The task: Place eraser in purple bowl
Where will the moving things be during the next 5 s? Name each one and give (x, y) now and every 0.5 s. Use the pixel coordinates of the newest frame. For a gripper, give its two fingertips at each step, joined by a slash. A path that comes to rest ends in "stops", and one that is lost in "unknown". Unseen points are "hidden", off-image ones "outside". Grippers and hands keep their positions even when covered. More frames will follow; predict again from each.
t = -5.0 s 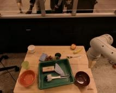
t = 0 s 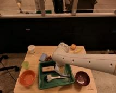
robot's right gripper: (62, 73)/(58, 60) (59, 74)/(56, 61) (60, 74)/(58, 63) (61, 74)/(59, 65) (61, 73)/(60, 67) (55, 76)/(51, 64) (53, 76)/(47, 64) (51, 74)/(46, 64) (53, 74)/(47, 65) (55, 74)/(48, 65) (55, 75)/(48, 66)

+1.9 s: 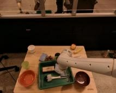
wooden block eraser: (48, 69) (48, 69) (48, 69) (48, 69) (48, 69) (48, 69) (48, 69) (50, 70) (53, 70) (56, 70) (58, 70)
robot's right gripper: (62, 73)/(60, 67) (57, 76)/(53, 64) (53, 76)/(48, 64) (52, 75)/(46, 64) (52, 74)/(46, 65) (54, 74)/(48, 65) (55, 75)/(48, 66) (54, 75)/(47, 66) (53, 74)/(48, 68) (52, 74)/(49, 69) (51, 71)/(51, 70)

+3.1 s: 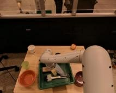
wooden block eraser: (48, 69) (51, 70) (54, 70) (56, 70) (59, 70) (61, 71) (64, 71) (67, 71) (69, 71) (72, 72) (74, 72)
robot's right gripper: (55, 75)/(48, 66) (53, 74)/(47, 66) (53, 74)/(48, 68) (52, 73)/(49, 69) (52, 71)/(51, 69) (54, 70)/(51, 66) (57, 66)/(57, 65) (63, 66)/(63, 65) (68, 67)/(68, 66) (72, 69)/(72, 68) (75, 72)/(75, 71)

